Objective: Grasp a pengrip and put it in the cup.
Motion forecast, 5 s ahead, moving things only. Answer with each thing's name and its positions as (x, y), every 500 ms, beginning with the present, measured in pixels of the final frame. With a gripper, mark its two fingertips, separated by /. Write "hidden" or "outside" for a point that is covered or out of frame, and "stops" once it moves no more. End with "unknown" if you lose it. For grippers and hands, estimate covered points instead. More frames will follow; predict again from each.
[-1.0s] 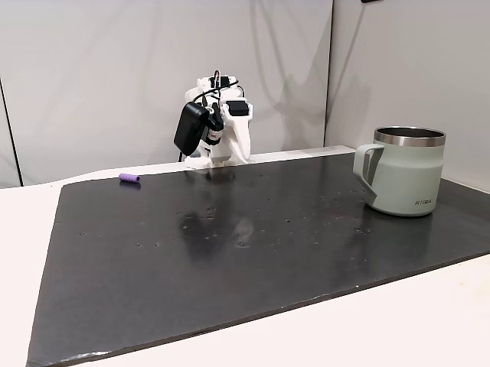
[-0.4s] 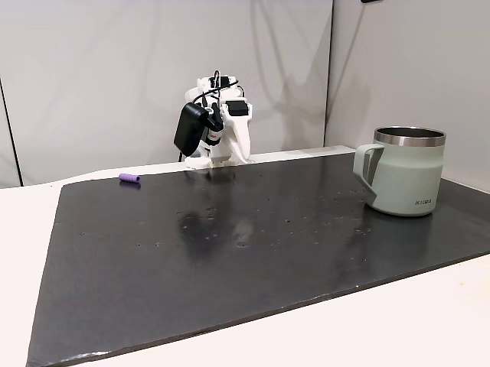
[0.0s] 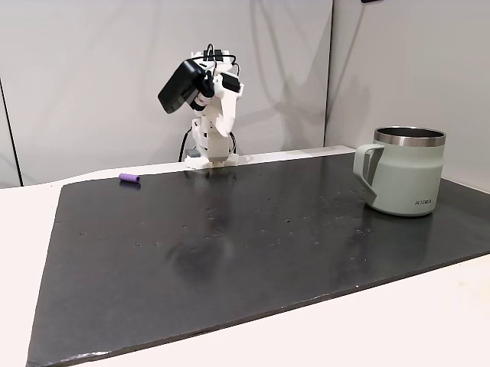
purple pen grip: (129, 178) (129, 178) (129, 178) (129, 178) (129, 178) (129, 178) (129, 178) (129, 178) (129, 178) (129, 179) (119, 183)
white robot gripper: (224, 136)/(227, 135) (194, 109)/(197, 109) (176, 96)/(179, 95) (157, 105)/(166, 104) (139, 116)/(154, 116) (127, 137)/(152, 139) (123, 155)/(151, 157) (120, 168)/(147, 169) (116, 181)/(142, 180) (116, 182)/(139, 180) (111, 186)/(122, 182)

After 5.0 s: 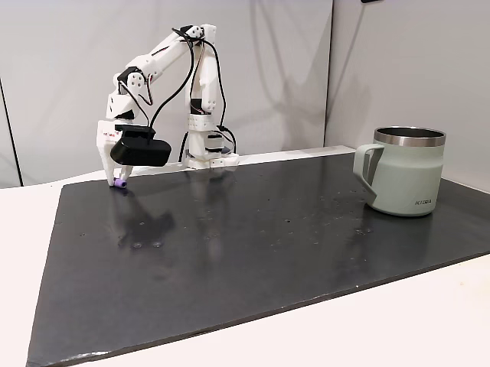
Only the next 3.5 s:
purple pen grip: (119, 183) (127, 182) (172, 145) (217, 108) (276, 86) (346, 86) (402, 84) (420, 104)
white robot gripper: (111, 186)/(122, 182) (122, 186)/(130, 182) (168, 149)/(177, 146) (214, 112)/(223, 111) (273, 89)/(282, 89) (341, 87)/(351, 87) (396, 86)/(409, 82) (413, 103)/(430, 92)

